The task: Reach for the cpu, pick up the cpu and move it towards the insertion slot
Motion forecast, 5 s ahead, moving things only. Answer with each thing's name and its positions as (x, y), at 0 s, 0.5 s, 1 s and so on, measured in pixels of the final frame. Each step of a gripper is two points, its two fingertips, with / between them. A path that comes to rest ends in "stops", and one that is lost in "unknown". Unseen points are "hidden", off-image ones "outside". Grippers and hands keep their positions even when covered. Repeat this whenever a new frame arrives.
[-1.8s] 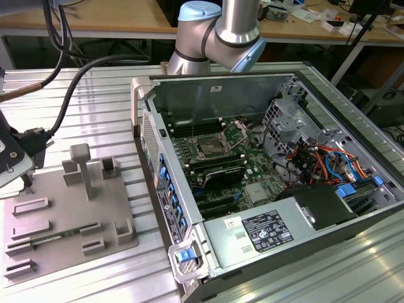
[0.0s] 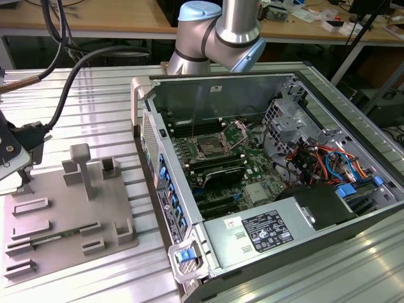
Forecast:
silver square CPU: (6, 183) (4, 179) (1, 176) (0, 173) (0, 171) (0, 170) (0, 169) (0, 169) (0, 165) (0, 162) (0, 158)
gripper: (29, 182)/outside (27, 179)/outside (25, 175)/outside (23, 173)/outside (22, 171)/outside (22, 171)/outside (21, 170)/outside (20, 168)/outside (19, 167)/outside (17, 164)/outside (14, 158)/outside

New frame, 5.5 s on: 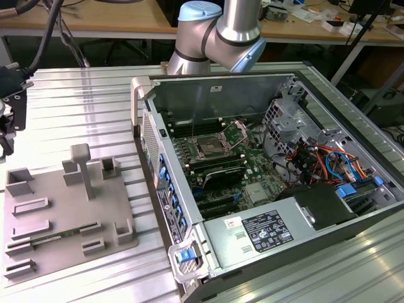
gripper: (12, 155)/outside (9, 149)/outside (8, 149)/outside (8, 149)/outside (8, 149)/outside (7, 146)/outside (4, 141)/outside outside outside stops

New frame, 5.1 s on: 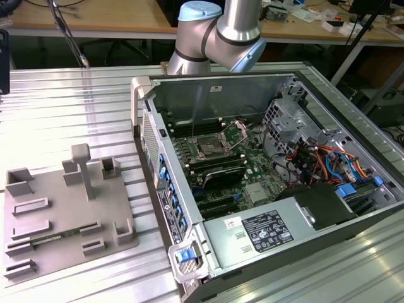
gripper: outside outside (0, 126)/outside (0, 126)/outside outside outside outside outside outside outside (6, 104)/outside

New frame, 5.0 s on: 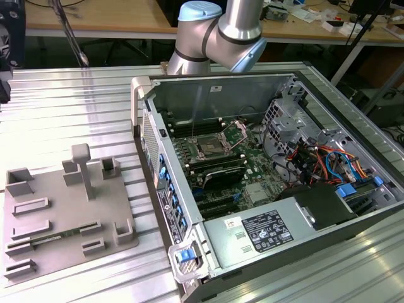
silver square CPU: hidden hidden (13, 101) (26, 101) (33, 100) (37, 100) (40, 100) (46, 100) (52, 99) (56, 99) (61, 98)
gripper: (6, 104)/outside (17, 108)/outside (38, 107)/outside (53, 107)/(9, 112) (60, 106)/(16, 112) (60, 106)/(17, 112) (65, 106)/(23, 111) (71, 105)/(29, 110) (75, 105)/(33, 110) (80, 104)/(38, 109) (83, 104)/(43, 109)

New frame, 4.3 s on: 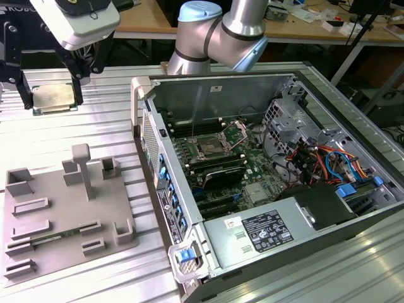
silver square CPU: (54, 99) (59, 99) (64, 98) (69, 98) (73, 98) (78, 97) (82, 96) (87, 96) (91, 96) (97, 95) (102, 95)
gripper: (78, 105)/(36, 110) (82, 104)/(41, 109) (86, 104)/(46, 109) (91, 103)/(51, 108) (95, 103)/(55, 108) (99, 103)/(60, 107) (103, 102)/(64, 107) (107, 102)/(69, 106) (112, 101)/(74, 106) (117, 101)/(80, 105) (121, 100)/(85, 105)

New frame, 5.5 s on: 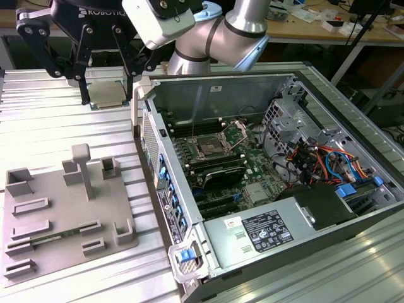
silver square CPU: (107, 95) (112, 94) (116, 94) (120, 94) (123, 94) (127, 93) (130, 93) (135, 93) (139, 92) (142, 92) (146, 92)
gripper: (125, 100)/(89, 104) (130, 100)/(95, 104) (134, 99)/(99, 104) (137, 99)/(102, 103) (140, 99)/(105, 103) (143, 98)/(109, 103) (148, 98)/(114, 102) (151, 98)/(117, 102) (153, 97)/(120, 102) (157, 97)/(125, 101) (160, 97)/(128, 101)

